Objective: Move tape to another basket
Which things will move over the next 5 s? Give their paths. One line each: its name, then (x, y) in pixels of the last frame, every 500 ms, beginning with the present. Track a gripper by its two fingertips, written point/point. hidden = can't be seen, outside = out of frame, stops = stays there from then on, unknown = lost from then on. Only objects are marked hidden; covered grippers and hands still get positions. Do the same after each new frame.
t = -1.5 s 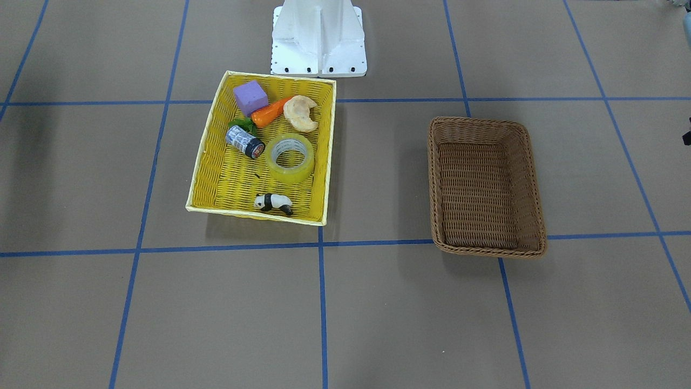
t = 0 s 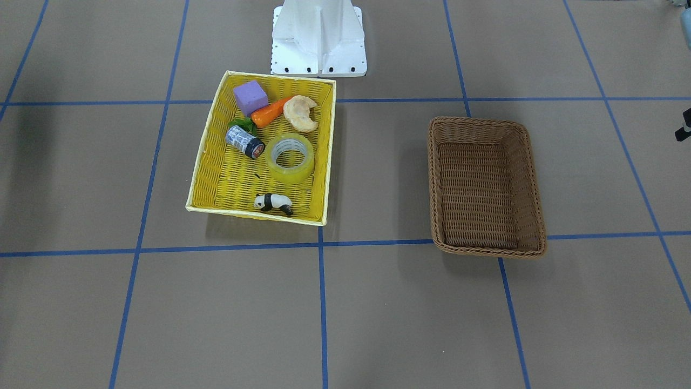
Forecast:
yellow tape roll: (290, 158) (290, 158) (290, 158) (290, 158) (290, 158) (290, 158) (291, 157) (291, 156) (303, 139) (323, 110) (334, 83)
robot's left gripper: outside/(679, 137) outside/(678, 136) outside/(675, 135) outside/(675, 135) outside/(674, 135) outside/(674, 135) outside/(674, 135) outside/(673, 135) (666, 149)/(632, 137) (580, 137)/(554, 121) (474, 117)/(455, 94)
robot's right gripper: outside (30, 163)/outside (157, 161)/(114, 171) (251, 148)/(214, 157) (277, 155)/(244, 163) (282, 157)/(254, 164) (286, 162)/(263, 169) (279, 165)/(271, 167) (283, 156)/(274, 158) (311, 128)/(303, 132) (323, 91)/(317, 97)

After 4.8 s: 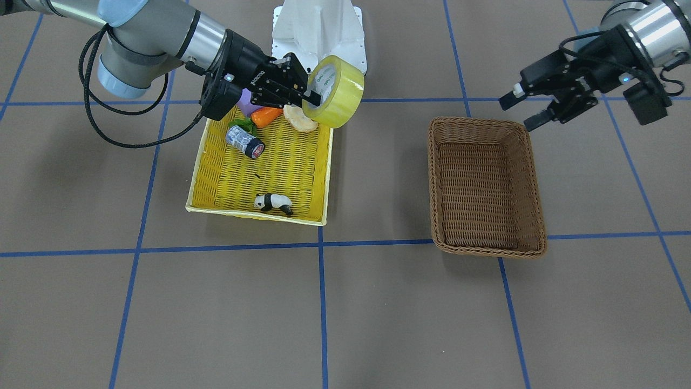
yellow tape roll: (335, 92) (333, 69) (332, 46) (332, 32) (332, 27) (333, 22) (347, 36) (362, 49) (390, 77) (449, 137) (485, 179)
robot's left gripper: (527, 127)/(504, 107) (410, 84)/(398, 59) (356, 38)/(346, 7) (342, 20)/outside (340, 17)/outside (335, 7)/outside (337, 9)/(335, 0) (341, 12)/(340, 3) (391, 78)/(388, 70) (453, 155)/(447, 153) (480, 181)/(473, 183)
robot's right gripper: (320, 104)/(314, 109) (319, 73)/(315, 80) (323, 55)/(321, 62) (328, 43)/(326, 50) (329, 35)/(327, 42) (330, 34)/(328, 41) (327, 31)/(325, 52) (301, 35)/(300, 66) (221, 90)/(214, 120) (118, 150)/(99, 171) (67, 173)/(35, 190)

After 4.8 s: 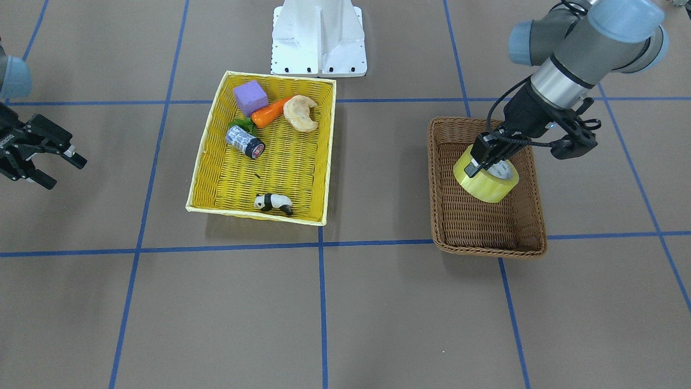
yellow tape roll: (486, 174) (483, 186) (480, 198) stops
robot's left gripper: (475, 173)/(468, 174) (484, 193)/(476, 196) (471, 203)/(463, 206) (469, 198)/(459, 202) (518, 178)/(480, 188) (657, 161)/(610, 162) outside outside outside outside outside
robot's right gripper: (84, 166)/(56, 185) (48, 183)/(12, 197) (32, 191)/outside (34, 192)/outside (28, 192)/outside outside outside outside outside outside outside

